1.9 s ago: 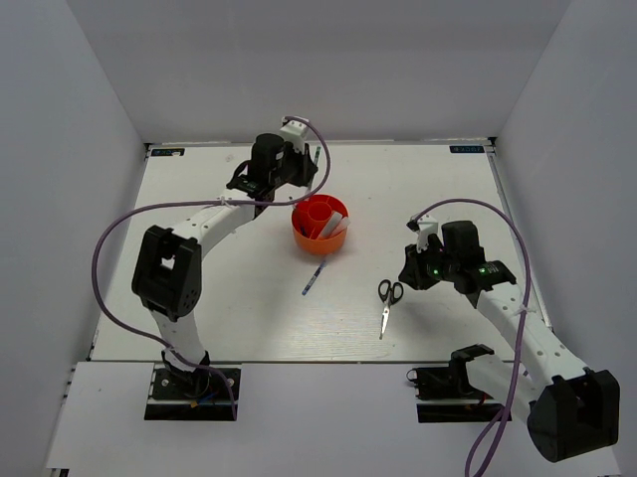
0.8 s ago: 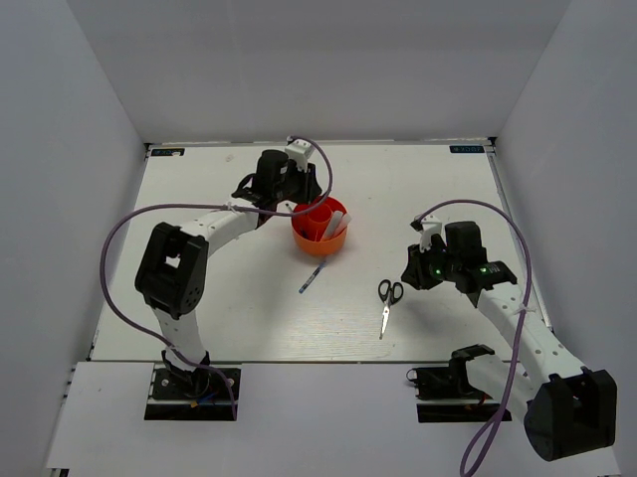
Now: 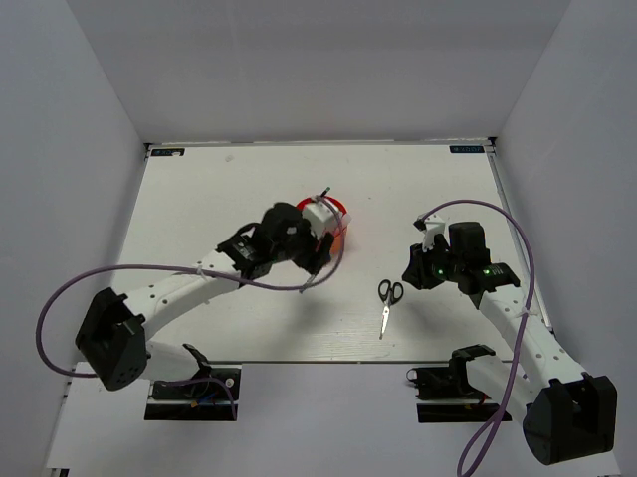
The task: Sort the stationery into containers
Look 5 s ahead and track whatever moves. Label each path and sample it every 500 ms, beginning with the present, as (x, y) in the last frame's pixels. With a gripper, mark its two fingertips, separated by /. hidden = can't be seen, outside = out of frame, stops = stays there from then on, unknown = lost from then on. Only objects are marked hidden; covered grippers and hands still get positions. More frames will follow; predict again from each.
blue and white pen: (313, 276) hidden (313, 276) (302, 286) (297, 294) (297, 290) (303, 246) (307, 185) (311, 179) (311, 186) (311, 195)
robot's left gripper: (315, 244)/(330, 257) (313, 275)/(324, 287) (310, 273)/(319, 281) (306, 286)/(306, 287) (296, 290)/(305, 297) (308, 286)/(308, 286) (309, 233)/(309, 233) (310, 166)/(311, 166) (314, 170)/(314, 170) (312, 178)/(312, 178) (308, 184)/(314, 186)

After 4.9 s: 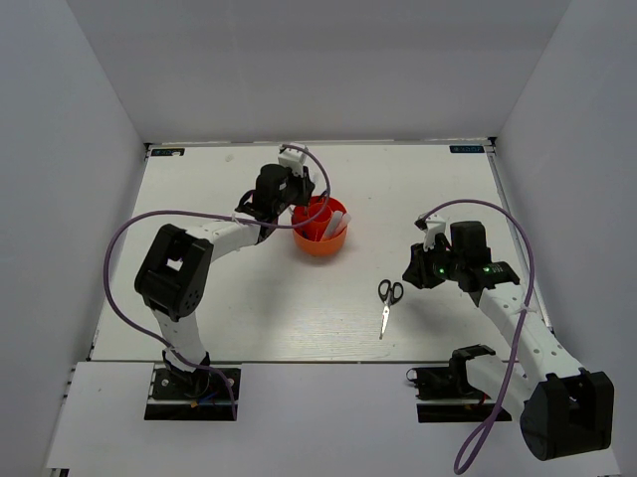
black-handled scissors: (388, 303) (388, 303) (388, 303) (388, 303) (388, 303) (388, 303) (388, 303) (387, 303) (368, 309) (350, 288) (334, 229)
robot's left gripper: (309, 183)/(314, 185) (310, 184)/(313, 185) (273, 231)/(293, 238) (292, 304)/(299, 308) (368, 273)/(369, 273) (378, 279)/(386, 282) (376, 282)/(383, 285) (379, 284)/(383, 285) (355, 291)/(355, 291) (341, 283)/(341, 283) (322, 186)/(322, 186)
robot's right gripper: (404, 276)/(409, 273) (404, 276)/(410, 273) (407, 284)/(411, 282) (406, 284)/(413, 281) (430, 265)/(430, 265) (428, 263)/(428, 263) stops

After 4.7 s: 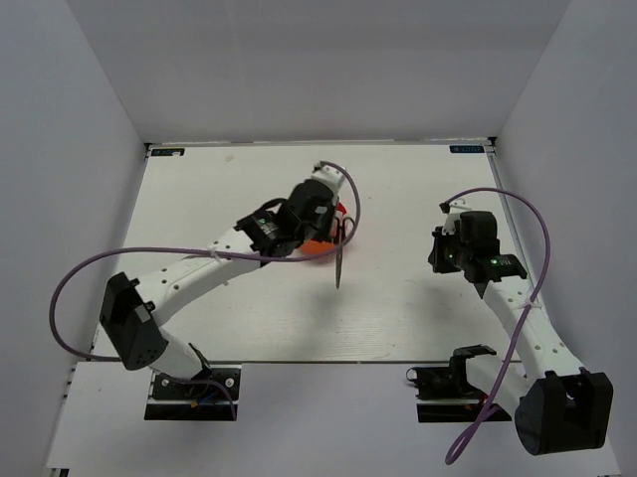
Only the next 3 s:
black-handled scissors: (340, 245) (328, 212) (320, 191) (318, 194) hidden hidden (312, 206)
robot's left gripper: (331, 223)/(331, 223) (323, 171)/(323, 171) (300, 157)/(300, 157) (311, 168)/(311, 168) (308, 186)/(321, 191) (319, 203)/(319, 203) (248, 240)/(279, 247)
robot's right gripper: (430, 258)/(430, 258) (428, 259)/(428, 259) (428, 261)/(428, 261) (427, 261)/(427, 261) (427, 261)/(427, 261) (417, 262)/(439, 260) (416, 256)/(443, 254)

